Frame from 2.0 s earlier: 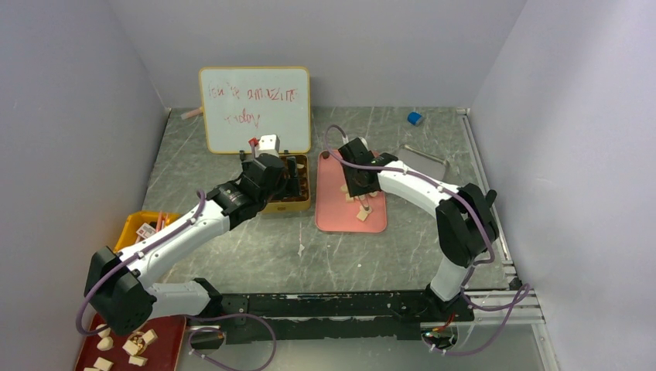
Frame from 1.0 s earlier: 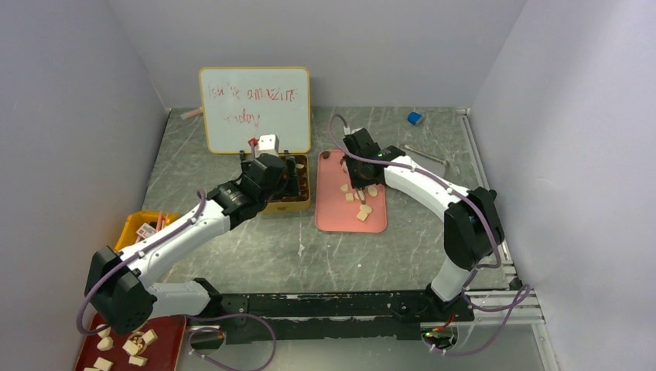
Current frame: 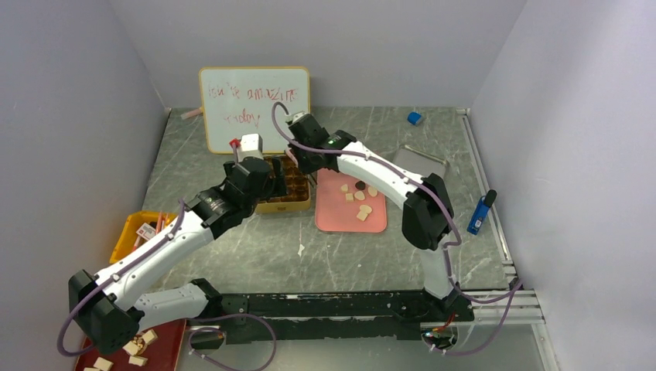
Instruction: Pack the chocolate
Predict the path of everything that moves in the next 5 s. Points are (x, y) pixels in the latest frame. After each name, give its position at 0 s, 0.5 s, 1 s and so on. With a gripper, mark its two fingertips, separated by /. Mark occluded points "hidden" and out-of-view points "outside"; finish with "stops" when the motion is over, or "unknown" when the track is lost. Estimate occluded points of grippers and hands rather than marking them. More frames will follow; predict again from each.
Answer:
pink-tipped tongs: (301, 168) (299, 172) (297, 173) (296, 172) (296, 172) (296, 171) (328, 175) (350, 184) (353, 185) (354, 182) (353, 179)
robot's right gripper: (303, 169)/(307, 167) (300, 175)/(304, 173) (300, 177)/(304, 174) (298, 177)/(305, 173) (296, 176)/(304, 172) (296, 176)/(304, 172) (326, 178)/(335, 175) (346, 186)/(355, 184) (349, 186)/(359, 184) stops

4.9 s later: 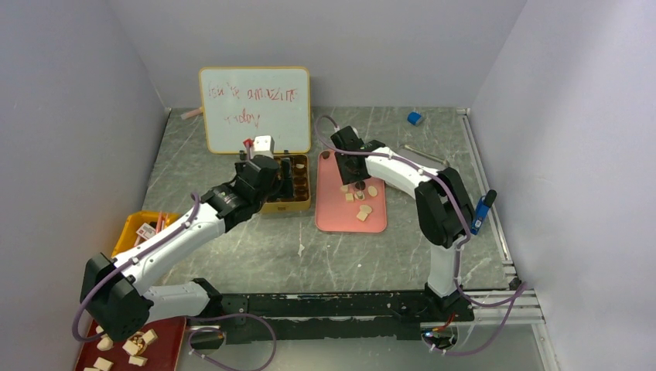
pink-tipped tongs: (354, 179) (353, 179) (352, 178) (328, 168) (301, 163) (286, 163) (283, 163) (283, 164) (283, 164) (287, 166) (306, 171)
robot's left gripper: (261, 184)/(290, 182) (259, 184)/(288, 181) (259, 184)/(288, 181) (256, 181)/(285, 178) (248, 183)/(278, 179) (246, 185)/(276, 181) stops
robot's right gripper: (349, 181)/(359, 178) (350, 182)/(356, 180) (349, 181)/(355, 179) (328, 166)/(334, 163) (298, 167)/(304, 164) (285, 171)/(291, 168) (282, 175)/(287, 172) (282, 176)/(287, 172) (282, 178)/(288, 174) (282, 178)/(289, 173) (306, 177)/(311, 174)

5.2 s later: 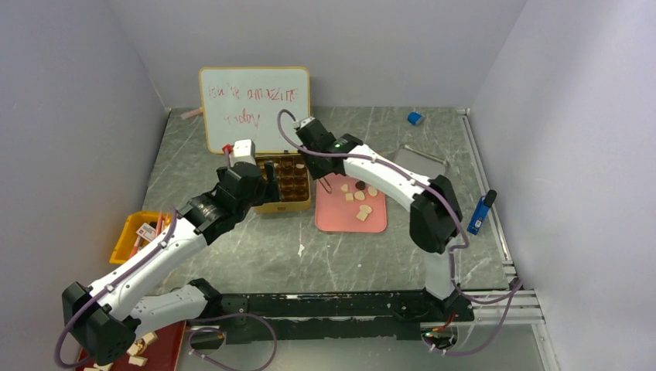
pink-tipped tongs: (318, 173) (345, 192) (361, 213) (363, 221) (359, 224) (355, 224) (356, 223) (355, 218) (354, 214) (352, 210) (352, 207)
robot's left gripper: (247, 188)/(277, 184) (252, 188)/(281, 184) (260, 186)/(289, 184) stops
robot's right gripper: (314, 174)/(320, 171) (341, 190)/(347, 188) (358, 211)/(365, 209) (357, 223)/(367, 220) (355, 227)/(365, 224) (350, 224)/(360, 222) (353, 225)/(363, 223) (352, 221)/(362, 219) (351, 214)/(361, 212) (349, 208)/(359, 206) (347, 206)/(357, 204)

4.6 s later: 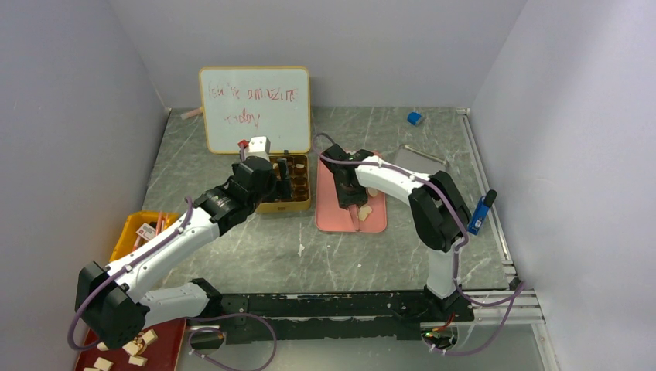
pink-tipped tongs: (352, 209) (352, 207) (353, 205) (351, 201) (346, 199) (322, 198) (315, 195) stops
robot's right gripper: (348, 208)/(358, 206) (348, 206)/(357, 204) (349, 203)/(358, 202) (351, 199)/(359, 198) (346, 200)/(354, 199) (318, 195)/(326, 192) (311, 193)/(319, 190) stops

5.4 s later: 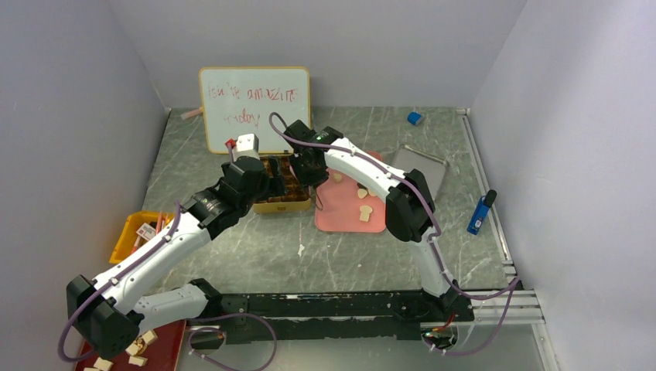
pink-tipped tongs: (309, 190) (310, 190) (315, 194) (314, 189) (311, 182) (310, 179) (309, 178) (309, 178) (316, 180) (333, 186) (346, 189)
robot's right gripper: (306, 190)/(315, 187) (307, 191)/(316, 187) (311, 194)/(320, 191) (311, 192)/(320, 188) (310, 184)/(319, 181) (309, 182)/(318, 179) (308, 182)/(318, 179) (308, 181)/(318, 178) (316, 179)/(326, 176) (341, 193)/(351, 190) (343, 193)/(353, 191)

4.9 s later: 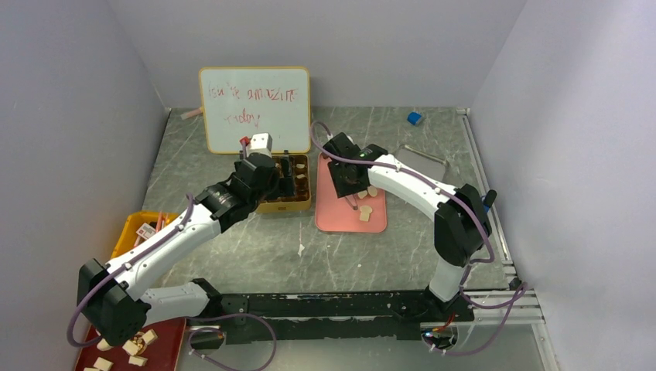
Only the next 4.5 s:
pink-tipped tongs: (345, 190) (347, 191) (347, 197) (346, 200) (344, 197) (343, 196) (343, 192) (331, 180) (314, 175) (300, 179)
robot's right gripper: (343, 194)/(352, 191) (344, 197)/(354, 195) (342, 198)/(352, 196) (341, 201)/(353, 198) (339, 194)/(350, 192) (341, 195)/(348, 194) (342, 194)/(349, 192) (333, 180)/(339, 178) (308, 176)/(314, 174) (300, 182)/(306, 179)

